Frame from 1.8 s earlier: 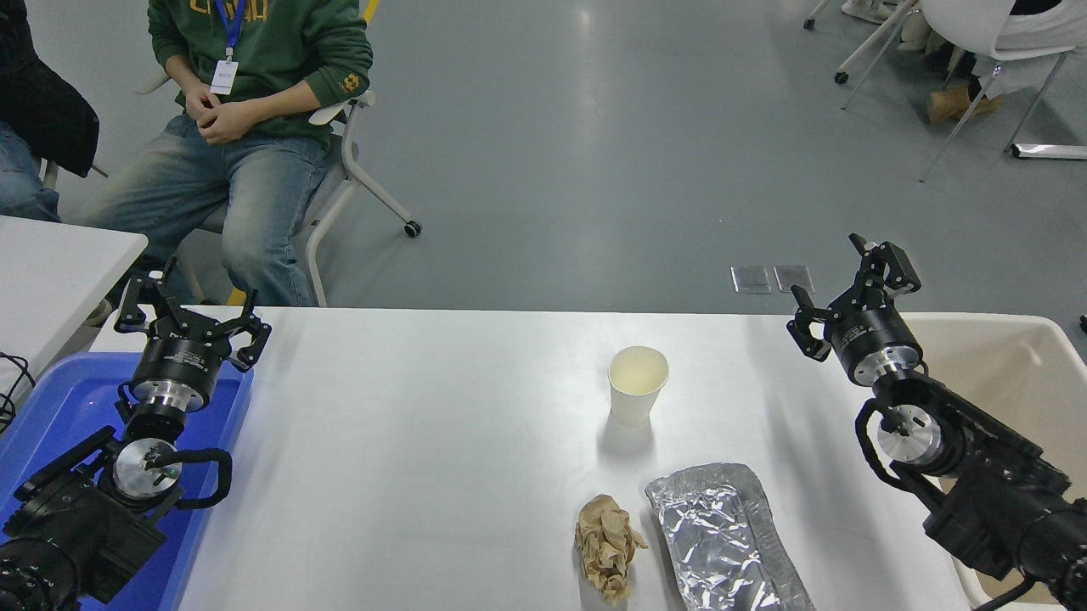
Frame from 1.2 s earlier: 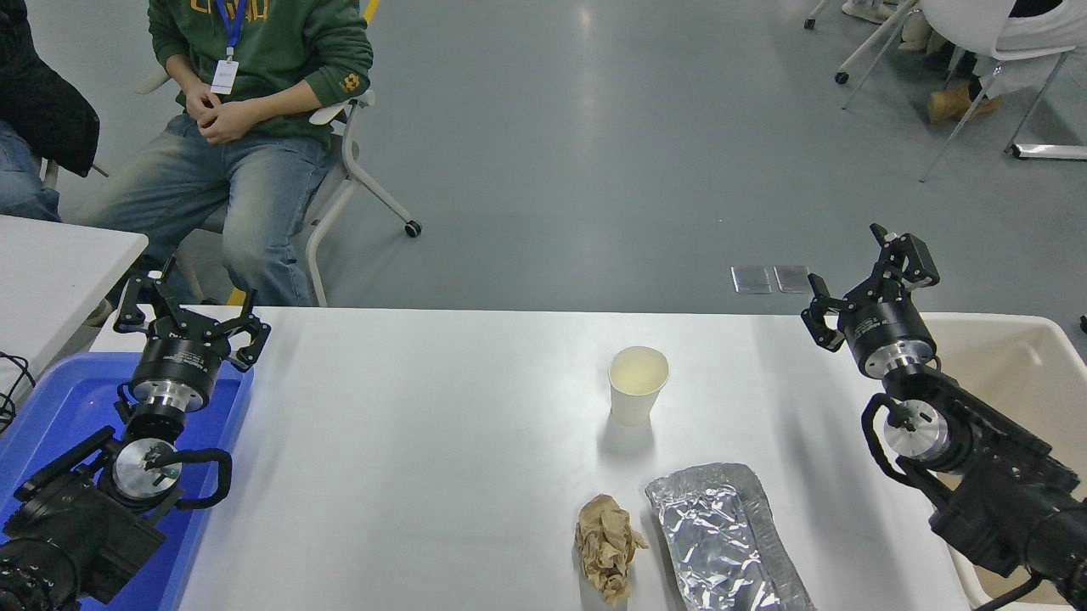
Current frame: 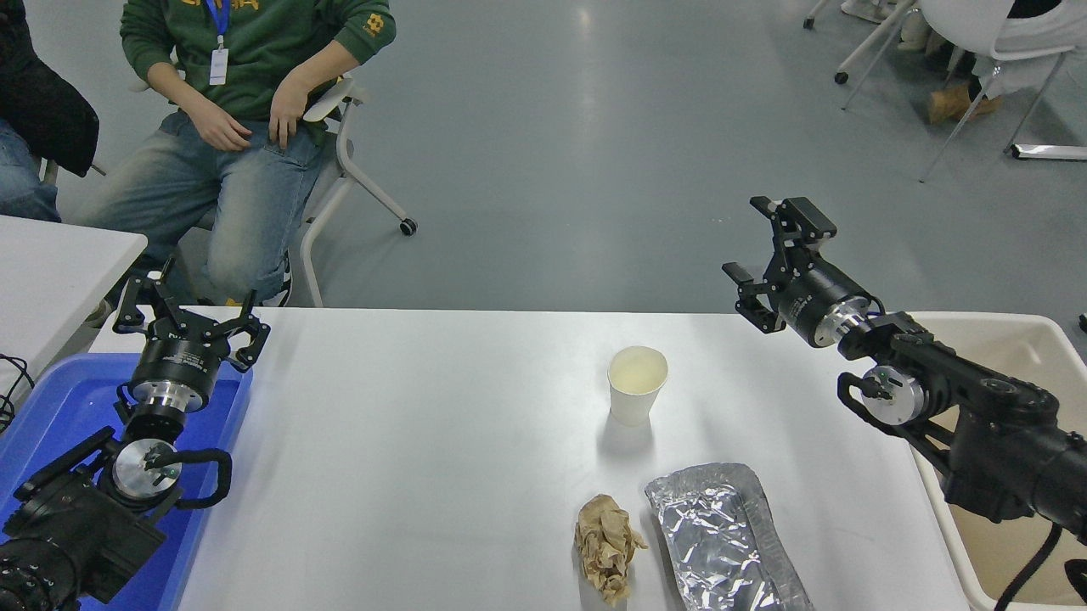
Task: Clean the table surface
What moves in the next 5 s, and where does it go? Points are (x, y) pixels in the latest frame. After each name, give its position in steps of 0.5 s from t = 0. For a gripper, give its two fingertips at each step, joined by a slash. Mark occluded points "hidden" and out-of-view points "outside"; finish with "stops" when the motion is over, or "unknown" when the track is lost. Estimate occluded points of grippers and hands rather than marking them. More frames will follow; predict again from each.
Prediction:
white paper cup: (637, 384) (637, 384) (637, 384) (637, 384) (637, 384) (638, 383) (634, 381) (628, 380) (628, 380) (627, 377) (625, 365)
robot's right gripper: (754, 193)/(727, 253) (671, 228)/(685, 281) (610, 284)/(651, 310) (596, 359)/(650, 358) (613, 353)/(669, 348) (594, 354)/(650, 349) (612, 348)/(668, 341) (615, 339)/(668, 333) (626, 366)/(666, 361) (646, 371)/(646, 371) (635, 355)/(635, 355)

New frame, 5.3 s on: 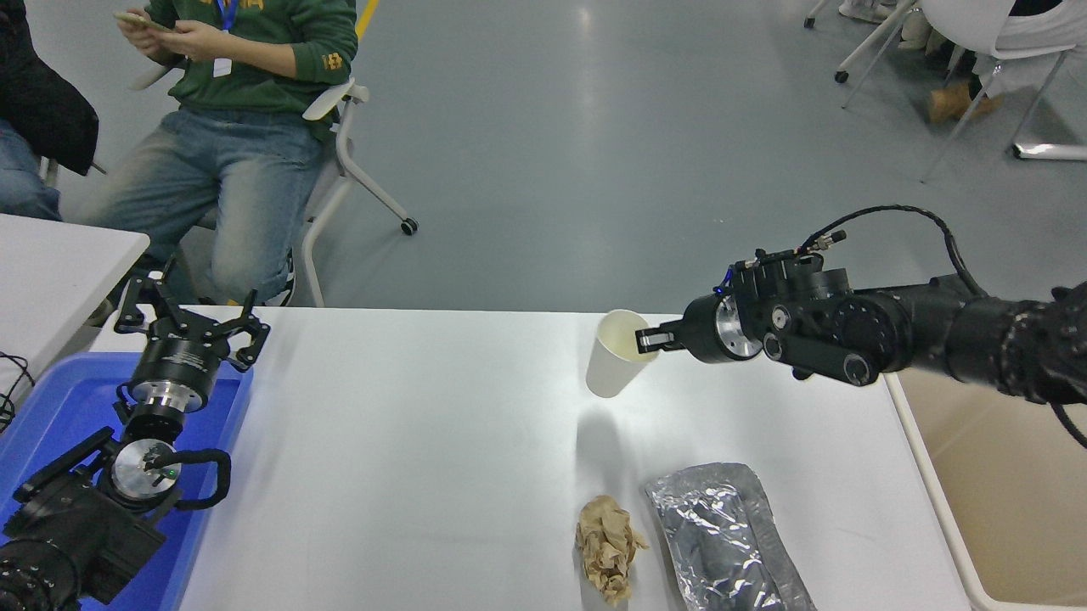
white paper cup: (620, 353) (640, 304) (721, 272) (844, 274) (954, 312) (1027, 359) (1050, 392) (1056, 419) (1056, 431) (1023, 478) hidden
robot's right gripper: (630, 338)/(630, 338) (651, 287)/(651, 287) (732, 261)/(732, 261) (862, 264)/(862, 264) (989, 310)/(989, 310) (1069, 367)/(1069, 367) outside outside outside (1066, 423)/outside (1075, 416)/outside

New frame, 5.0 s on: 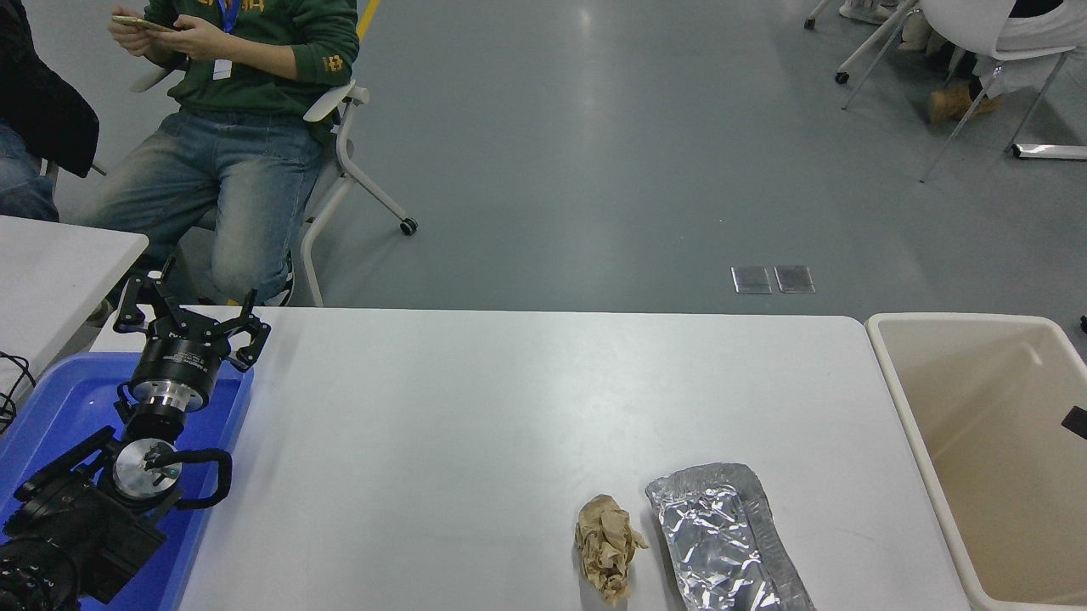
robot's right gripper: (1076, 416)/outside outside outside (1077, 255)/(1055, 319) (985, 246)/(928, 298) (939, 248)/(872, 290) (909, 234)/(841, 273) (877, 230)/(814, 276) (793, 267)/(765, 330) (739, 375)/(766, 423) (740, 458)/(789, 467)

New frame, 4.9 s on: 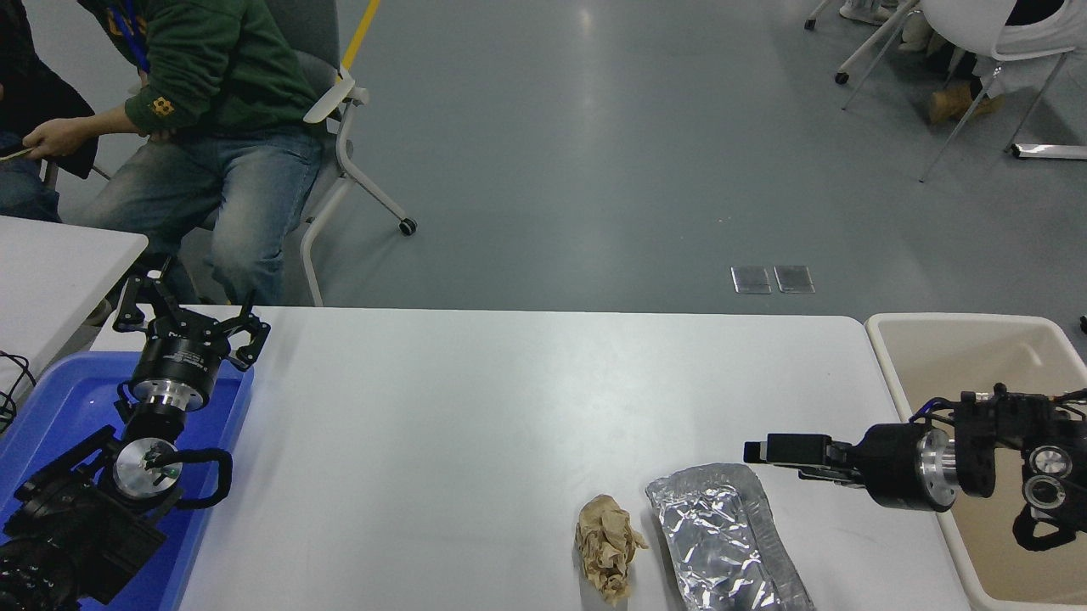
aluminum foil tray: (727, 550) (727, 550) (727, 550) (727, 550) (727, 550) (726, 549) (724, 547) (740, 524) (760, 476) (793, 396) (851, 339)
robot's right gripper: (738, 448)/(786, 464) (746, 504)/(798, 488) (741, 537)/(792, 520) (725, 543)/(772, 530) (733, 542)/(769, 533) (749, 548)/(749, 548) (748, 543)/(748, 543) (761, 511)/(761, 511) (780, 457)/(780, 457) (809, 386)/(809, 386) (876, 322)/(876, 322)

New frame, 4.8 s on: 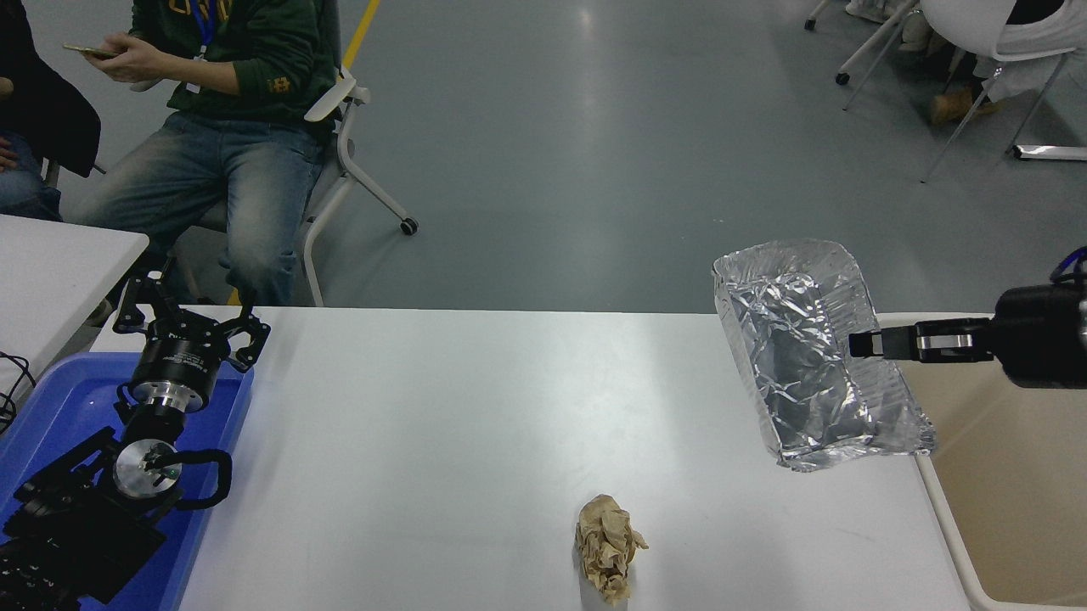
aluminum foil tray: (819, 353) (904, 316) (955, 317) (997, 355) (1036, 404) (1029, 424) (1024, 435) (1027, 431) (1031, 429) hidden hidden
robot's right gripper: (842, 340)/(842, 340) (939, 309)/(939, 309) (987, 321)/(987, 321) (1033, 363)/(1033, 363) (1075, 413)/(1075, 413) (1075, 433)/(1075, 433) (1062, 435)/(1062, 435) (1069, 428)/(1069, 428) (1041, 430)/outside (1045, 419)/outside (1057, 401)/outside

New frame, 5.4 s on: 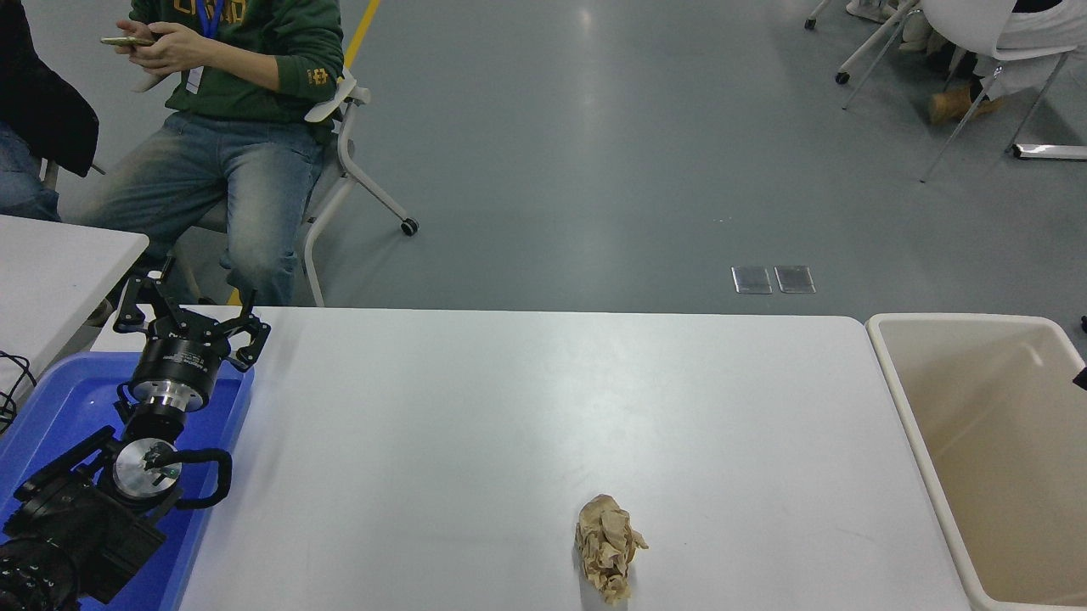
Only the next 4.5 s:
robot's right gripper: (1083, 370)/outside (1052, 296)/(1060, 355) (1016, 243)/(963, 298) (942, 254)/(871, 293) (938, 272)/(868, 308) (918, 255)/(849, 294) (872, 223)/(823, 282) (798, 258)/(784, 325) (725, 381)/(747, 436) (679, 496)/(728, 513)

